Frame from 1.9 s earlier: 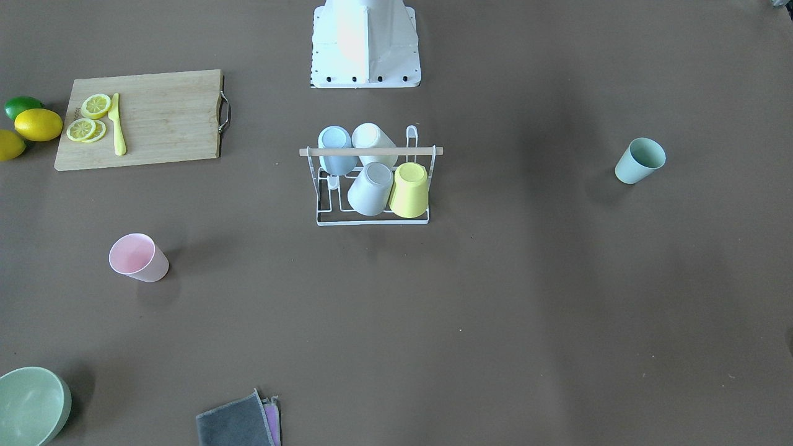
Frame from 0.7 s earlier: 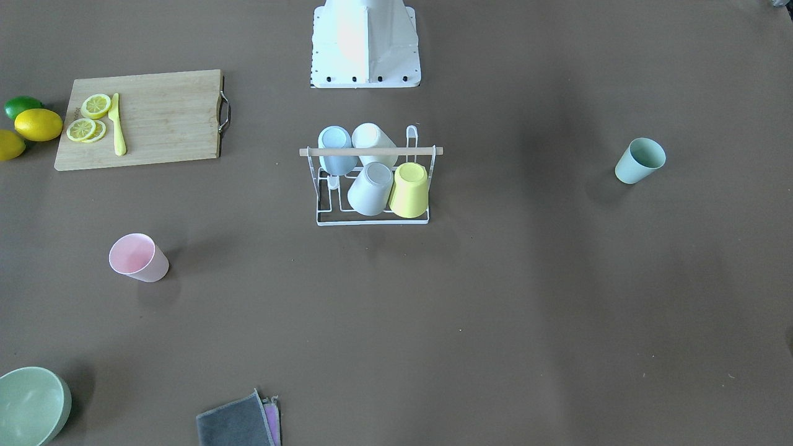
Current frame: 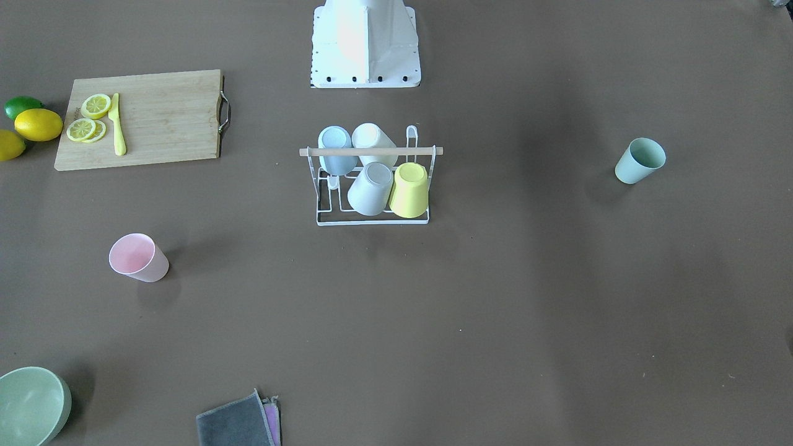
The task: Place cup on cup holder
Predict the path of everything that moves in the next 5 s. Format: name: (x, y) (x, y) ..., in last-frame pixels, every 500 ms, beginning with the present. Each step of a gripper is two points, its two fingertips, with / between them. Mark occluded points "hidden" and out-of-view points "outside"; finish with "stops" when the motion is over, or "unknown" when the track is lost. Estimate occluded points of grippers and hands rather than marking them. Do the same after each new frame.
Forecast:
robot's left gripper: outside outside outside outside outside outside/(756, 155) (782, 163)/(731, 157) (764, 164)/(711, 157) (740, 195)/(692, 178) (724, 198)/(680, 179) (698, 196)/(655, 181)
robot's right gripper: outside outside outside outside outside outside (25, 242)/outside (70, 272)/(11, 294) (106, 305)/(47, 328) (141, 320)/(84, 340) (145, 303)/(90, 323)

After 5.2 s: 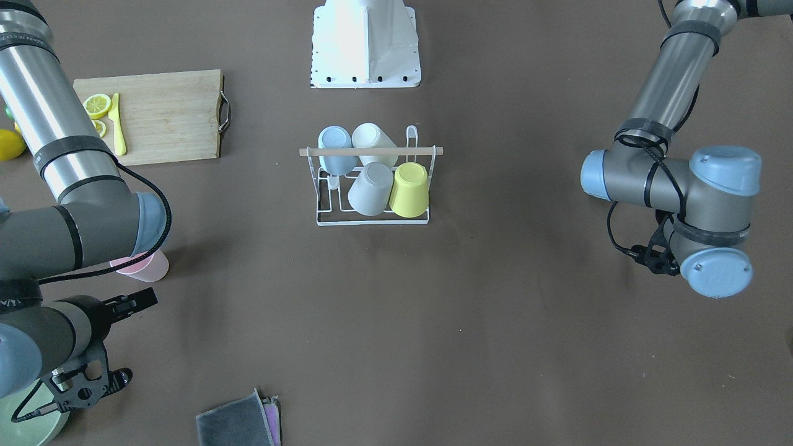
robot's left gripper: (683, 195)/(641, 180) (658, 184)/(618, 169) (663, 184)/(624, 166) (656, 182)/(617, 164) (654, 178)/(616, 160) (658, 174)/(620, 156) (659, 171)/(622, 153) (659, 167)/(624, 150) (660, 164)/(626, 147) (657, 162)/(629, 148) (664, 169)/(637, 154)
robot's right gripper: (145, 298)/(90, 318) (163, 291)/(111, 310) (165, 290)/(113, 310) (159, 287)/(109, 307) (168, 283)/(120, 303) (176, 276)/(128, 295) (177, 271)/(130, 290) (173, 268)/(126, 288) (171, 266)/(125, 285) stops

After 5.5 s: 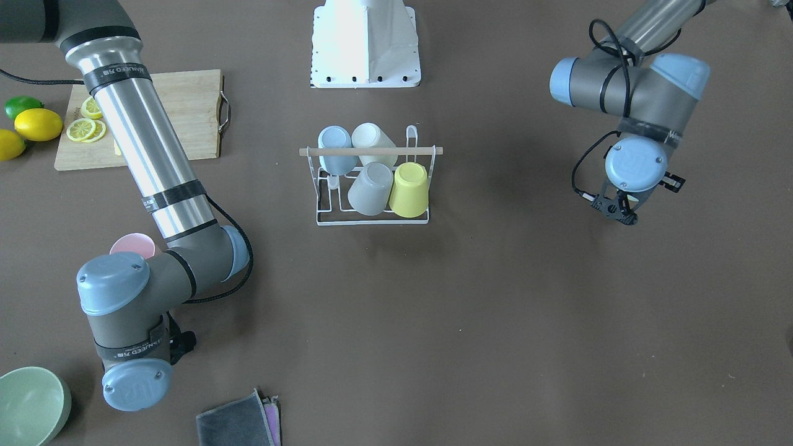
pink cup: (139, 258) (139, 258) (137, 258) (132, 259) (127, 261) (118, 266) (102, 280) (118, 278) (146, 270) (187, 257) (235, 229)
mint green cup: hidden hidden (587, 183) (564, 166) (541, 149) (514, 132) (480, 118) (454, 105) (429, 93) (411, 87) (412, 96)
robot's left gripper: (659, 177)/(631, 163) (631, 184)/(600, 172) (601, 194)/(570, 181) (570, 191)/(540, 174) (545, 175)/(516, 154) (526, 153)/(496, 131) (496, 136)/(464, 117) (455, 122)/(423, 106) (431, 104)/(401, 89) (422, 107)/(394, 91) (425, 112)/(396, 97)
robot's right gripper: (170, 258)/(124, 278) (169, 258)/(124, 277) (172, 257)/(128, 276) (168, 258)/(136, 272) (168, 258)/(134, 272) (143, 274)/(105, 291) (133, 281)/(93, 302) (144, 279)/(104, 302) (173, 268)/(130, 291) (244, 246)/(207, 273) (289, 209)/(259, 242)

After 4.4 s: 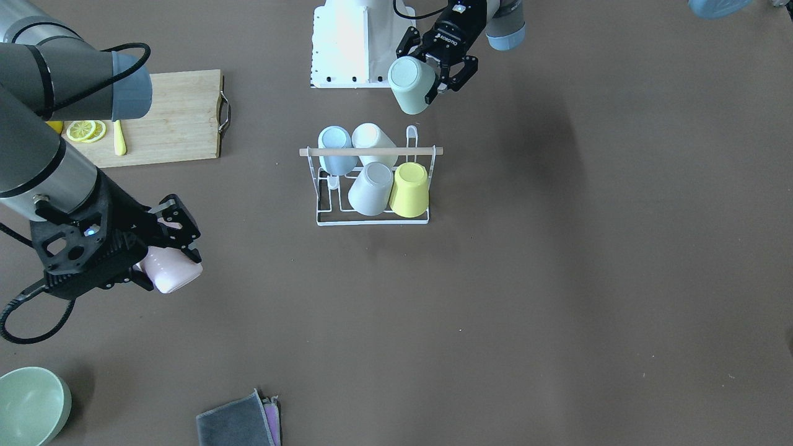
pink cup: (167, 264) (226, 236) (264, 206) (300, 187) (321, 178) (325, 173) (327, 174) (331, 180) (335, 185) (335, 176) (332, 174)
mint green cup: (411, 84) (411, 94) (414, 103) (414, 109) (414, 115) (413, 121) (411, 126) (411, 135) (411, 142) stops
robot's left gripper: (423, 105)/(395, 90) (422, 109)/(394, 93) (428, 120)/(399, 105) (427, 124)/(397, 108) (427, 130)/(398, 114) (424, 138)/(395, 123) (424, 141)/(395, 125) (434, 142)/(393, 119) (437, 141)/(395, 117) (462, 112)/(419, 85) (499, 150)/(455, 125)
robot's right gripper: (224, 253)/(185, 279) (281, 220)/(249, 252) (294, 185)/(270, 222) (321, 177)/(301, 215) (342, 166)/(325, 205) (340, 158)/(327, 196) (341, 159)/(329, 198) (347, 173)/(335, 210) (348, 171)/(337, 209) (347, 163)/(337, 200) (346, 155)/(337, 192)

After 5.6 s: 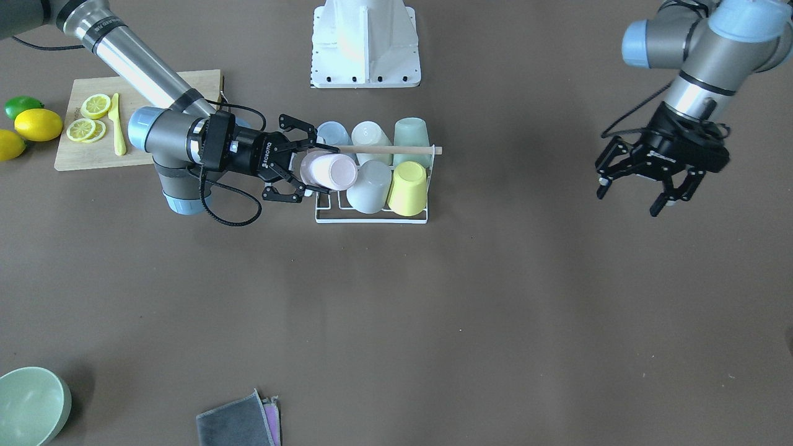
pink cup: (328, 171) (327, 172) (327, 178) (330, 190) stops
robot's left gripper: (646, 214)/(597, 198) (771, 210)/(729, 215) outside/(771, 204) outside outside outside outside outside outside outside outside
robot's right gripper: (341, 156)/(332, 192) (339, 158)/(330, 194) (336, 157)/(325, 200) (328, 159)/(313, 211) (303, 196)/(276, 253) (281, 269)/(235, 319) (232, 306)/(176, 332) (145, 267)/(87, 277) (64, 195)/(1, 200) outside outside

